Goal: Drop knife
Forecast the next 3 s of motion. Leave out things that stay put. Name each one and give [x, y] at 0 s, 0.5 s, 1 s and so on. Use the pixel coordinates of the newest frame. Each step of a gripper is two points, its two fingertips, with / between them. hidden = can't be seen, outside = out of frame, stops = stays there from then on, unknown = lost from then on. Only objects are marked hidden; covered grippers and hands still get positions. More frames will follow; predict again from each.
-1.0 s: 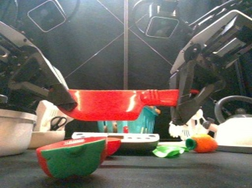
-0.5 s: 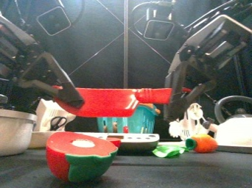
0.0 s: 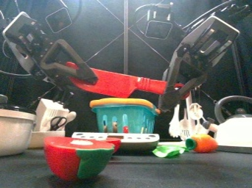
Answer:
red toy knife: [119, 83] [128, 107] [132, 117] [133, 118] [132, 119] [140, 130] [144, 133]
left gripper: [96, 81]/[92, 81] [89, 68]/[86, 70] [85, 62]/[83, 65] stops
right gripper: [164, 111]/[160, 109] [171, 114]/[167, 112] [168, 118]/[165, 116] [165, 122]/[162, 120] [164, 125]/[161, 123] [163, 126]/[159, 121] [160, 122]/[156, 118]

